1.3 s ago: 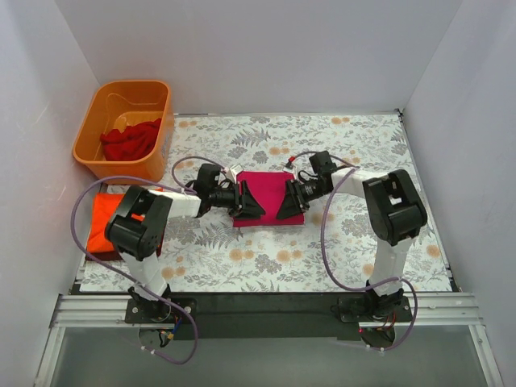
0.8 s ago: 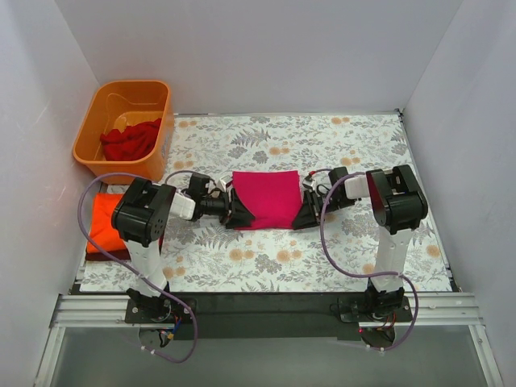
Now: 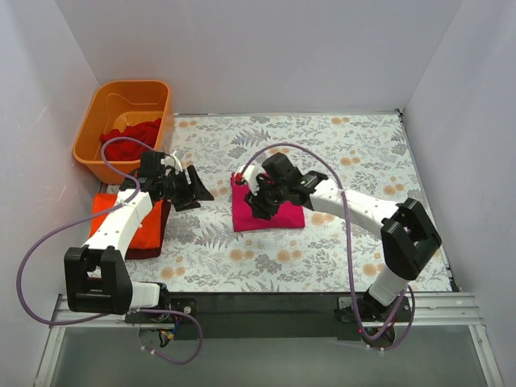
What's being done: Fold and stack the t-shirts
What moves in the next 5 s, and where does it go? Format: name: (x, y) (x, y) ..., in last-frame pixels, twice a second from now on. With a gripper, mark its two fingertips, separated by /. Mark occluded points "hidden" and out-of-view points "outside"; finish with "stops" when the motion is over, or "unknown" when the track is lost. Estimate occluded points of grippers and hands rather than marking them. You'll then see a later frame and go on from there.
folded pink t-shirt: (267, 202) (267, 202) (267, 202) (267, 202) (268, 204) (267, 206) (265, 208) (261, 215) (231, 218) (196, 209) (173, 203)
robot's left gripper: (200, 205)/(213, 198) (190, 214)/(205, 205) (188, 216)/(204, 207) (196, 219)/(210, 209) (215, 224)/(226, 206) (233, 223)/(242, 204) (244, 218)/(250, 204) (246, 221)/(247, 219) (218, 217)/(220, 216) (187, 205)/(189, 204) (159, 202)/(161, 202)
robot's right gripper: (253, 215)/(257, 207) (232, 225)/(234, 216) (232, 230)/(235, 222) (236, 224)/(236, 224) (241, 226)/(241, 226) (238, 228)/(238, 228) (236, 227)/(236, 227) (237, 235)/(238, 229) (252, 230)/(255, 204) (266, 230)/(270, 204) (269, 232)/(273, 205)

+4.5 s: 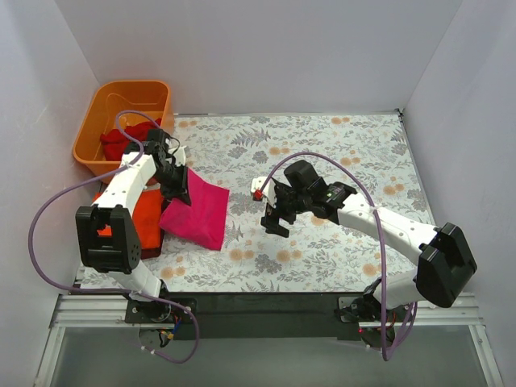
folded pink t-shirt: (197, 209) (173, 203) (154, 199) (148, 201) (141, 207) (134, 211) (126, 215) (122, 218) stops
robot's left gripper: (189, 204)/(191, 204) (160, 203)/(162, 203) (148, 190)/(151, 190) (146, 201)/(148, 201) (131, 202)/(133, 202) (118, 206)/(121, 206) (106, 212)/(110, 213) (80, 194)/(104, 199) (103, 155)/(128, 161) (219, 149)/(239, 155) (222, 208)/(241, 209)
robot's right gripper: (266, 230)/(270, 204) (269, 232)/(273, 205) (272, 235)/(277, 208) (273, 235)/(277, 209) (272, 237)/(276, 210) (272, 236)/(277, 209) (273, 236)/(277, 210) (273, 235)/(278, 208) (280, 221)/(290, 196) (320, 183)/(341, 169) (330, 213)/(350, 201)

